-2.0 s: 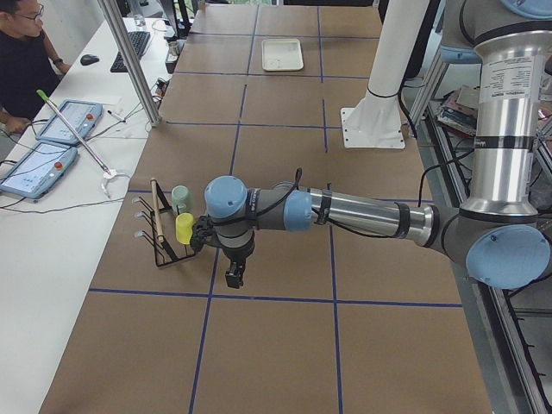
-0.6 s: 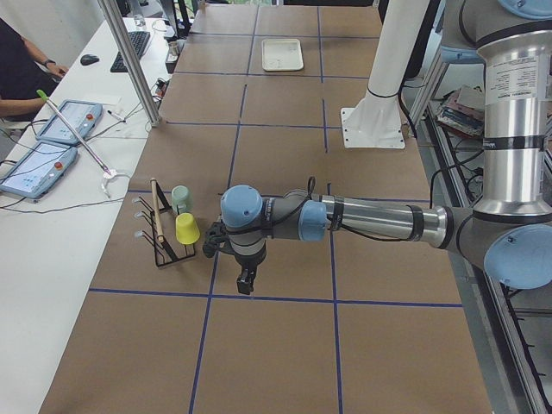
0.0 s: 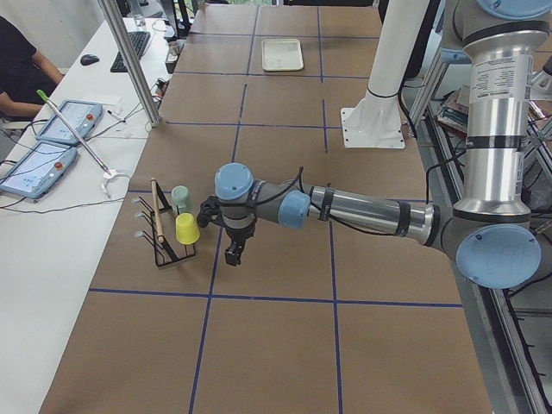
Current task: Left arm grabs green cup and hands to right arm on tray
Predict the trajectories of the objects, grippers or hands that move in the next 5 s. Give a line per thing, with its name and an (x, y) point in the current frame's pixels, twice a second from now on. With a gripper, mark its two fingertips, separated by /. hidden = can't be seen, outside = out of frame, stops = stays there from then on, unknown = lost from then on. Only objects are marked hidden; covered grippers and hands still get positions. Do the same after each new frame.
robot's left gripper: (237, 261)/(249, 236) (215, 216)/(224, 193) (204, 190)/(211, 169) (182, 193)/(190, 174) (176, 193)/(185, 175) (174, 198)/(183, 179) (174, 202)/(183, 184) (175, 205)/(184, 186) (177, 206)/(186, 188) (180, 205)/(186, 191) (175, 200)/(181, 186)

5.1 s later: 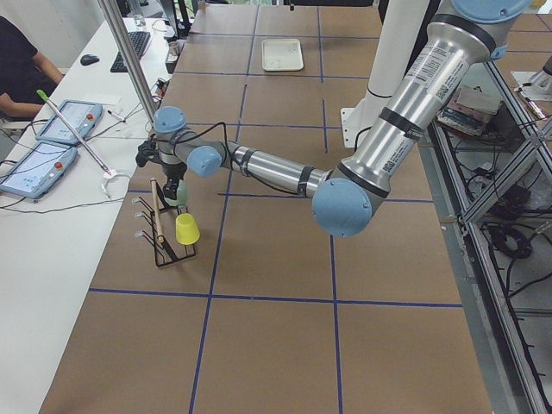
pale green cup: (177, 193) (184, 174) (190, 160) hidden hidden hidden hidden hidden (271, 71) (286, 63) (300, 57)
robot's left gripper: (175, 199)/(181, 184) (178, 187)/(184, 172) (196, 158)/(199, 143) (221, 127)/(221, 111) (227, 111)/(225, 94) (241, 109)/(237, 91) (254, 101)/(250, 84) (262, 94)/(256, 77) (276, 82)/(270, 67) (294, 72)/(289, 57) (305, 68)/(299, 53)
robot's right gripper: (292, 11)/(289, 6) (292, 11)/(289, 6) (292, 13)/(288, 10) (287, 14)/(282, 13) (279, 21)/(271, 21) (272, 24)/(265, 25) (263, 22)/(261, 23) (264, 32)/(263, 37) (276, 34)/(278, 47) (290, 26)/(295, 45) (301, 25)/(306, 46)

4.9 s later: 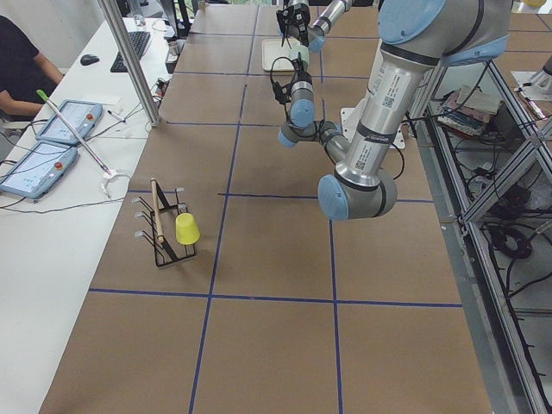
pale green cup: (299, 57) (306, 55) (309, 53) (311, 52) (312, 52) (312, 52) (312, 52) (312, 52) (311, 50) (306, 47) (287, 38)
robot's left gripper: (304, 68)/(298, 54) (310, 65)/(304, 51) (315, 64)/(310, 50) (318, 63)/(312, 50) (317, 63)/(311, 49) (317, 63)/(311, 49) (317, 63)/(311, 49) (316, 63)/(310, 49) (316, 65)/(308, 47) (311, 66)/(303, 47) (294, 77)/(287, 58)
robot's right gripper: (301, 25)/(305, 46) (303, 25)/(308, 46) (301, 25)/(306, 47) (302, 27)/(308, 49) (307, 33)/(311, 48) (309, 38)/(310, 45) (310, 39)/(311, 44) (308, 40)/(310, 45) (309, 44)/(309, 45) (306, 41)/(306, 41) (287, 28)/(287, 28)

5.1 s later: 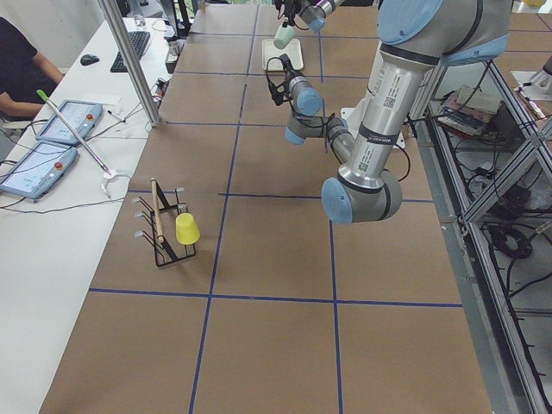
pale green cup: (284, 36) (269, 32) (270, 32) (272, 34) (274, 37) (277, 42) (279, 46) stops
robot's left gripper: (291, 78)/(283, 58) (278, 91)/(273, 69) (268, 113)/(264, 93) (261, 128)/(256, 110) (258, 134)/(255, 118) (258, 134)/(255, 117) (258, 131)/(256, 114) (258, 131)/(256, 114) (259, 131)/(256, 115) (259, 134)/(256, 118) (248, 146)/(252, 132)
robot's right gripper: (284, 28)/(285, 28) (270, 26)/(270, 26) (268, 24)/(268, 24) (273, 29)/(273, 29) (278, 31)/(278, 31) (279, 37)/(279, 37) (279, 43)/(279, 43) (280, 47)/(280, 46) (281, 49)/(280, 46) (277, 39)/(275, 30) (271, 17)/(270, 8)

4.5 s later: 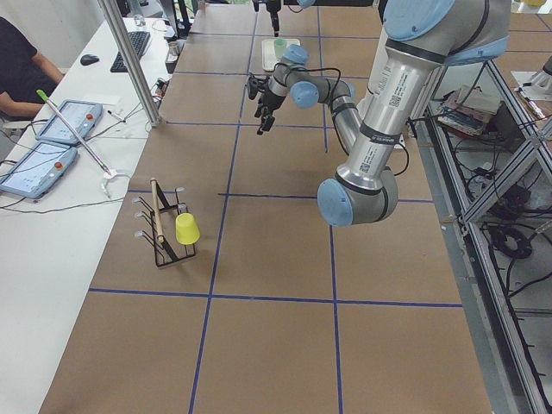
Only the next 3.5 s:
robot's left gripper: (258, 134)/(256, 118) (248, 147)/(251, 133) (233, 184)/(244, 165) (247, 255)/(258, 228) (265, 283)/(273, 253) (265, 283)/(273, 253) (259, 278)/(269, 249) (259, 278)/(269, 249)
robot's right gripper: (277, 38)/(275, 29) (271, 16)/(270, 8) (273, 5)/outside (278, 3)/outside (282, 4)/outside stops

